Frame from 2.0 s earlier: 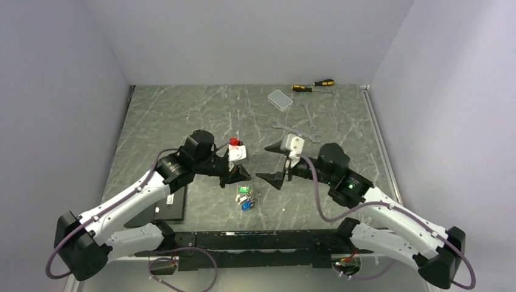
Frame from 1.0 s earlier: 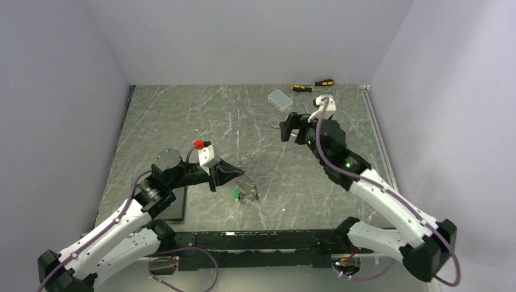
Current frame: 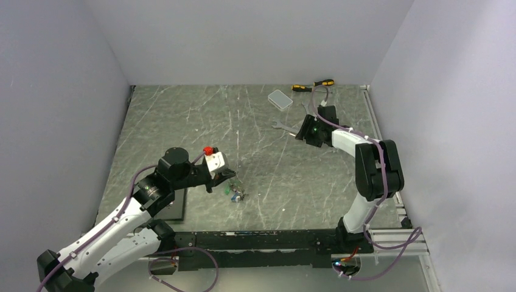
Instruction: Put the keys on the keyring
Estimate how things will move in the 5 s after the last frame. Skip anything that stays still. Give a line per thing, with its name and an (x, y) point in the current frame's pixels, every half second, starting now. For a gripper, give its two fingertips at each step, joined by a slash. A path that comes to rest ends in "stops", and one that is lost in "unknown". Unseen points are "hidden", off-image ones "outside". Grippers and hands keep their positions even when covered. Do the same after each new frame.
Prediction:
small silver key: (294, 135) (294, 135) (295, 135) (298, 136) hidden hidden hidden (293, 140) hidden hidden (274, 147)
robot's right gripper: (296, 137)/(306, 142) (299, 136)/(306, 138) (301, 136)/(305, 137) (301, 137)/(302, 137) (297, 140)/(298, 140) (288, 139)/(304, 140) (291, 139)/(302, 139) (295, 139)/(297, 139) (295, 139)/(295, 139) (285, 137)/(285, 137) (273, 139)/(274, 139)

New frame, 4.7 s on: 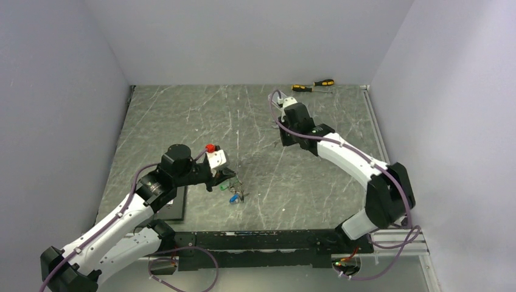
large metal keyring with tagged keys: (236, 189) (239, 191) (245, 191) (259, 182) stops
small silver key: (279, 145) (269, 149) (268, 162) (273, 169) (273, 171) (271, 171) stops
robot's left gripper: (235, 174)/(235, 174) (238, 178)/(238, 178) (246, 178)/(246, 178) (263, 164)/(263, 164) (264, 166)/(264, 166) stops
robot's right gripper: (282, 138)/(282, 138) (270, 142)/(270, 141) (268, 158)/(268, 158) (276, 162)/(276, 161) (274, 166)/(274, 166) stops

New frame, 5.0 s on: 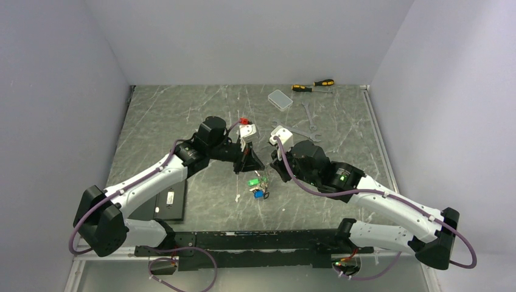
small silver key: (268, 170) (267, 171) (267, 172) (267, 172) (267, 171) (266, 170) (264, 169) (262, 168) (259, 167) (257, 166) (255, 169)
robot's left gripper: (264, 168)/(264, 168) (263, 169)/(263, 169) (263, 167)/(263, 167) (263, 165)/(263, 165) (263, 165)/(263, 165) (262, 165)/(262, 165) (260, 164)/(260, 164) (256, 161)/(256, 161) (255, 159)/(255, 159) stops
robot's right gripper: (271, 163)/(271, 163) (271, 165)/(271, 165) (271, 165)/(271, 165) (271, 165)/(271, 165) (271, 164)/(271, 163) (270, 162)/(270, 162) (268, 162)/(268, 162) (265, 160)/(265, 160) (262, 161)/(262, 161) stops

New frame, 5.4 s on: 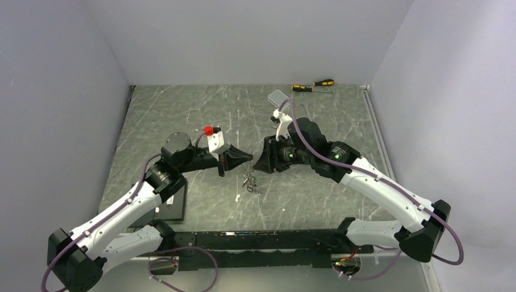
large metal keyring with tagged keys: (252, 177) (254, 177) (253, 179) (254, 180) (254, 179) (263, 194) (265, 201) stops
small silver key: (245, 182) (249, 182) (249, 182) (251, 184) (248, 182) (245, 199) (244, 206) stops
robot's left gripper: (252, 157)/(252, 157) (252, 157)/(252, 157) (254, 161)/(254, 161) (253, 161)/(253, 161) (253, 160)/(253, 160) (251, 153)/(253, 170) stops
robot's right gripper: (255, 166)/(262, 164) (267, 171)/(273, 161) (255, 167)/(258, 157) (254, 164)/(256, 159) (254, 162)/(255, 160) (257, 158)/(258, 156) (277, 160)/(277, 159) (290, 187)/(290, 187) (284, 204)/(292, 202) (283, 206)/(289, 204) (284, 206)/(288, 205)

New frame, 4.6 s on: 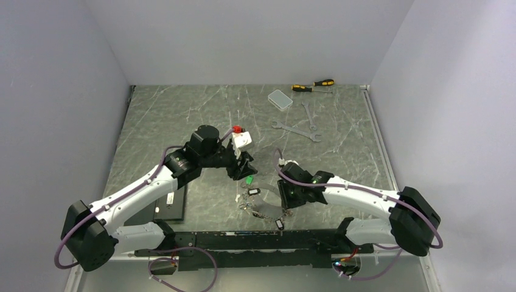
large metal keyring with tagged keys: (265, 202) (267, 202) (265, 199) (268, 184) (269, 187) (275, 199) (274, 200) (275, 202) (274, 199) (272, 190) (272, 191)
small silver key: (244, 207) (244, 207) (243, 206) (254, 203) (259, 201) (257, 199) hidden hidden hidden hidden hidden
robot's left gripper: (253, 160)/(257, 171) (253, 160)/(257, 171) (253, 160)/(257, 171) (255, 160)/(258, 173) (255, 161)/(258, 180) (248, 167)/(255, 184) (253, 193)/(261, 207) (257, 192)/(267, 204) (257, 192)/(266, 203) (260, 188)/(267, 206) (256, 177)/(265, 202)
robot's right gripper: (283, 206)/(289, 204) (286, 206)/(286, 206) (282, 194)/(282, 194) (277, 174)/(277, 174) (274, 171)/(274, 171) (274, 168)/(279, 167) (285, 209)/(299, 210) (283, 215)/(289, 215) (286, 214)/(286, 214) (279, 193)/(279, 193) (275, 184)/(276, 184)

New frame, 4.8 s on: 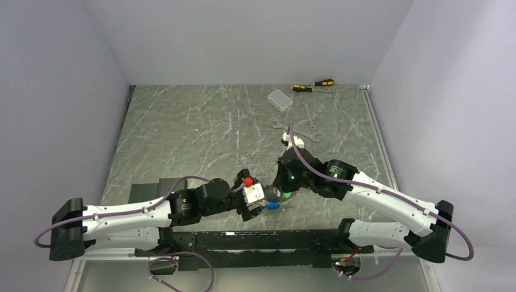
large metal keyring with tagged keys: (272, 194) (272, 186) (271, 179) (266, 178) (259, 190) (258, 196) (265, 192) (266, 193) (258, 201) stops
small silver key: hidden hidden (276, 205) (283, 220) stops
robot's left gripper: (258, 182)/(266, 205) (256, 172)/(264, 197) (248, 163)/(258, 189) (242, 161)/(253, 188) (244, 164)/(254, 192) (243, 172)/(249, 191) (252, 176)/(255, 190) (250, 171)/(254, 194) (255, 177)/(258, 191) (258, 184)/(259, 191) (259, 187)/(259, 187)
robot's right gripper: (275, 184)/(275, 184) (277, 183)/(277, 183) (276, 160)/(276, 160) (271, 162)/(271, 162) (257, 175)/(257, 175) (260, 182)/(260, 182) (262, 179)/(262, 179) (261, 183)/(261, 183) (260, 189)/(260, 189) stops

